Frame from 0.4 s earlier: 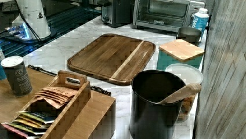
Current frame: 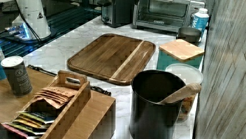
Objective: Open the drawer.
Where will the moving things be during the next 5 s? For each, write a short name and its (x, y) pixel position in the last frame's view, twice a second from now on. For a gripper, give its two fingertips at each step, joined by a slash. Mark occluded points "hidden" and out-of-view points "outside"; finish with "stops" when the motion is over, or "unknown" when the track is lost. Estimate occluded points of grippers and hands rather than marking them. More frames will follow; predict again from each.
wooden drawer with black handle: (52, 109) (52, 109) (52, 109) (52, 109) (52, 109) (52, 109) (52, 109) (53, 108) (59, 101) (65, 93) (71, 86)
black two-finger gripper: outside outside outside (76, 43)/(99, 36) (65, 54)/(89, 46) (62, 66)/(86, 58) (64, 79)/(88, 71) (68, 89)/(91, 81) (76, 82)/(98, 75) (84, 76)/(105, 69) (92, 69)/(112, 63)

